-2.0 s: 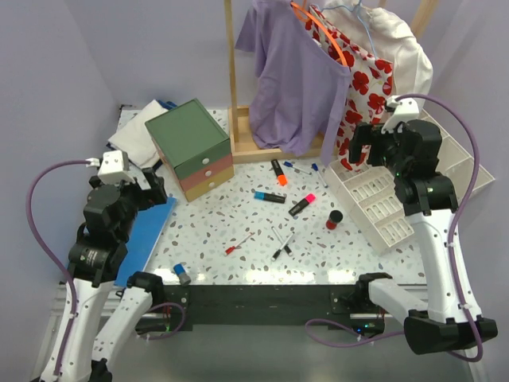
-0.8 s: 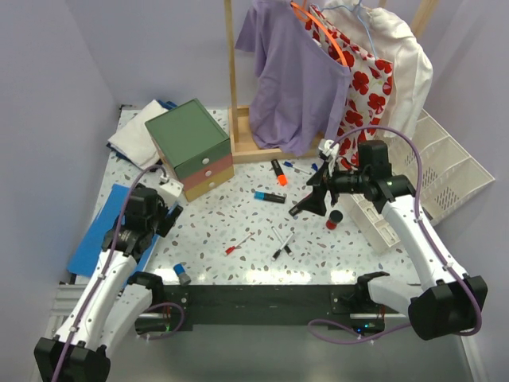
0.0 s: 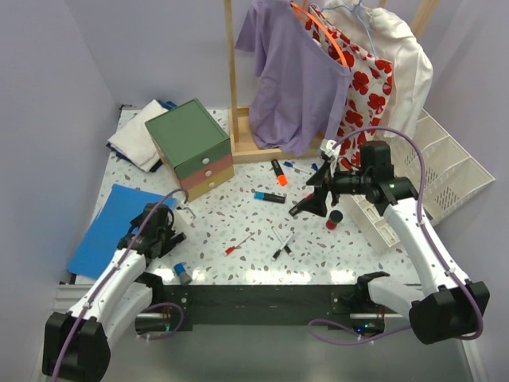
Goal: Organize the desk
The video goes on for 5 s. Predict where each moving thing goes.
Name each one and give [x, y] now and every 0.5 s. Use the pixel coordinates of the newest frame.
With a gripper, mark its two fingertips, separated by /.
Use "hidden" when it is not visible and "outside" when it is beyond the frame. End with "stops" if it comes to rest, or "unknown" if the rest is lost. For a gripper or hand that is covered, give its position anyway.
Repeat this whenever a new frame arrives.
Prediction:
blue folder: [122, 235] [118, 230] [115, 223] [117, 215] [121, 210] [123, 211] [124, 224] [130, 235] [130, 237] [117, 240] [114, 222]
robot's left gripper: [143, 222]/[160, 242] [147, 228]/[152, 233] [137, 214]/[141, 218] [132, 203]/[136, 206] [128, 199]/[132, 201] [130, 201]/[135, 203] [135, 211]/[140, 213] [140, 221]/[144, 223] [147, 228]/[150, 231] [86, 205]/[130, 216] [50, 184]/[104, 189]
robot's right gripper: [298, 206]/[306, 184] [298, 206]/[306, 183] [298, 206]/[306, 183] [280, 219]/[282, 195] [225, 224]/[225, 202] [170, 209]/[189, 201] [148, 192]/[174, 196] [146, 200]/[172, 205] [149, 206]/[151, 207] [138, 210]/[139, 210] [139, 189]/[139, 188]

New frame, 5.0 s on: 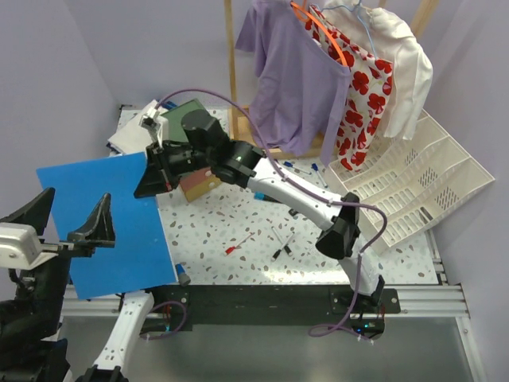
blue folder: [110, 225] [202, 165] [255, 198] [251, 204] [236, 204] [244, 202] [245, 191] [279, 186] [333, 165] [369, 154] [386, 150]
robot's left gripper: [53, 184]/[106, 190] [110, 153]/[152, 171] [180, 164]/[202, 197] [191, 180]/[207, 217] [199, 199]/[205, 229] [204, 207]/[204, 207] [205, 193]/[205, 193] [250, 185]/[250, 185] [319, 160]/[319, 160] [353, 135]/[353, 135] [370, 134]/[370, 134]
robot's right gripper: [136, 191]/[136, 191] [244, 150]/[244, 148] [295, 191]/[294, 189] [293, 191]/[293, 189] [276, 185]/[275, 183] [282, 191]/[278, 178] [316, 143]/[334, 114] [345, 80]/[384, 55] [385, 72]/[438, 59] [388, 90]/[440, 76] [401, 85]/[456, 73]

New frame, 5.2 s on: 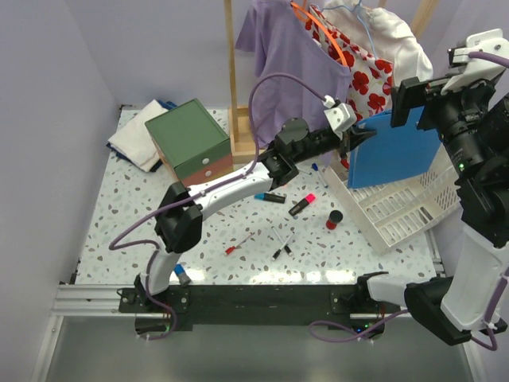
blue folder: [393, 148] [401, 155] [397, 154] [392, 152] [371, 129] [369, 122] [372, 110] [374, 126] [381, 139] [392, 140] [397, 140]
robot's left gripper: [376, 128]/[376, 128] [384, 133]/[384, 134] [380, 134]/[380, 134] [372, 131]/[372, 131] [347, 122]/[347, 122] [353, 123]/[353, 123] [344, 115]/[344, 115] [350, 121]/[350, 121] [366, 130]/[366, 131] [373, 134]/[373, 134] [379, 132]/[379, 132]
robot's right gripper: [395, 85]/[447, 72] [383, 89]/[432, 75] [379, 94]/[426, 79] [377, 106]/[422, 85] [373, 116]/[410, 88] [369, 119]/[404, 92] [367, 121]/[402, 93] [366, 124]/[400, 96] [363, 126]/[396, 96] [360, 128]/[391, 98] [358, 130]/[388, 100]

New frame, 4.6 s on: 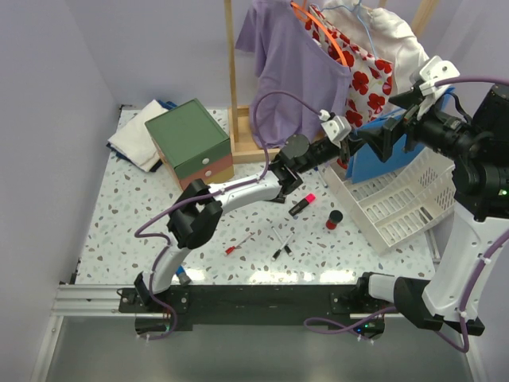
blue folder: [395, 139] [398, 141] [399, 139] [397, 147] [394, 160] stops
robot's left gripper: [374, 134]/[374, 134] [380, 133]/[380, 133] [384, 127]/[384, 127] [384, 134]/[384, 134] [373, 136]/[387, 153] [304, 102]/[326, 124] [209, 163]/[237, 178] [175, 186]/[206, 193] [159, 188]/[191, 187] [154, 162]/[186, 157] [150, 159]/[175, 148]
robot's right gripper: [360, 129]/[390, 98] [357, 131]/[387, 101] [357, 132]/[385, 102] [355, 136]/[383, 105] [353, 140]/[380, 109] [350, 145]/[374, 111] [307, 172]/[318, 145] [250, 187]/[263, 163] [207, 186]/[231, 175] [194, 175]/[218, 172] [194, 164]/[210, 162]

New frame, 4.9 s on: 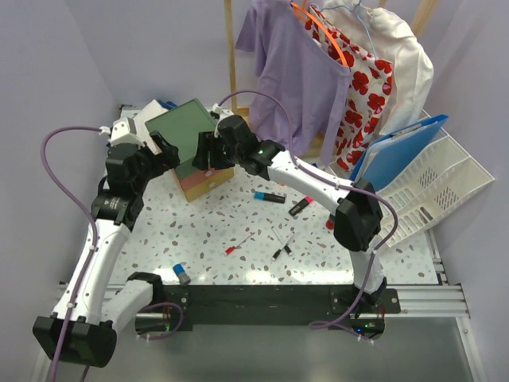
green drawer: [190, 142] [190, 142] [190, 142] [195, 148] [204, 159] stops
robot's left gripper: [149, 159]/[176, 148] [157, 160]/[176, 150] [163, 159]/[175, 153] [164, 157]/[172, 152] [164, 155]/[172, 151] [150, 158]/[172, 147] [140, 172]/[169, 169] [150, 196]/[175, 189] [166, 208]/[189, 203] stops
robot's right gripper: [194, 163]/[210, 161] [194, 161]/[208, 159] [201, 160]/[206, 159] [209, 168]/[214, 167] [220, 178]/[227, 176] [225, 192]/[242, 177] [253, 243]/[246, 216] [252, 262]/[245, 234] [315, 228]/[320, 200] [331, 224]/[321, 200] [337, 227]/[323, 210]

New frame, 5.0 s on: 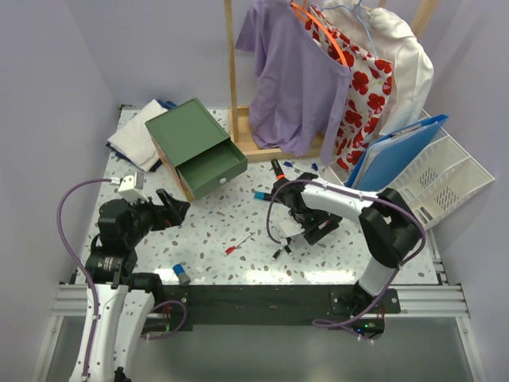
red and black stamp: [334, 220] hidden hidden hidden [235, 158] [213, 163] [209, 166] [215, 167] [220, 168] stops
robot's left gripper: [165, 206]/[188, 203] [165, 206]/[188, 203] [165, 206]/[188, 203] [164, 206]/[187, 203] [161, 206]/[185, 202] [163, 213]/[186, 206] [168, 225]/[188, 213] [169, 244]/[190, 229] [174, 258]/[197, 241] [177, 271]/[196, 254] [176, 276]/[190, 262]
robot's right gripper: [336, 227]/[322, 209] [339, 226]/[327, 213] [338, 223]/[331, 215] [318, 209]/[313, 198] [264, 170]/[262, 157] [211, 173]/[209, 161] [203, 173]/[201, 149] [232, 193]/[230, 164] [248, 210]/[247, 185] [257, 202]/[257, 175] [258, 203]/[257, 176]

